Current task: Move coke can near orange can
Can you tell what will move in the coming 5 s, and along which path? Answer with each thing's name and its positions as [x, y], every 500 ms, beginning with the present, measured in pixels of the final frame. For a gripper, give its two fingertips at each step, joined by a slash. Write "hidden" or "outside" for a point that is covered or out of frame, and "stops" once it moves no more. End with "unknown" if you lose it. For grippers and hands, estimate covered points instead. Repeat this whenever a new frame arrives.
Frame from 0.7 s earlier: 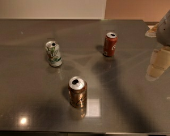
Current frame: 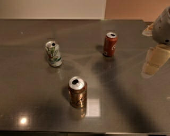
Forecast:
red coke can: [110, 45] [110, 45] [110, 45] [110, 45] [110, 45] [110, 45] [110, 45] [110, 44] [110, 44] [108, 46] [106, 50]
robot gripper: [145, 76]/[143, 33] [133, 68]/[137, 31] [122, 60]/[131, 28] [118, 53]/[130, 26] [114, 49]/[125, 27] [110, 46]/[119, 29] [108, 46]/[115, 31] [107, 46]/[113, 33] [108, 44]/[110, 36] [107, 46]/[109, 37] [106, 50]/[107, 40]

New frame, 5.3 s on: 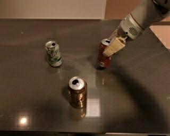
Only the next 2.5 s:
red coke can: [105, 53] [102, 61] [99, 70] [98, 77] [97, 82] [97, 85]
robot gripper: [105, 54]/[106, 43] [103, 64]/[103, 50] [101, 72]/[100, 56] [100, 81]/[98, 63] [100, 86]/[96, 68] [100, 91]/[95, 72]

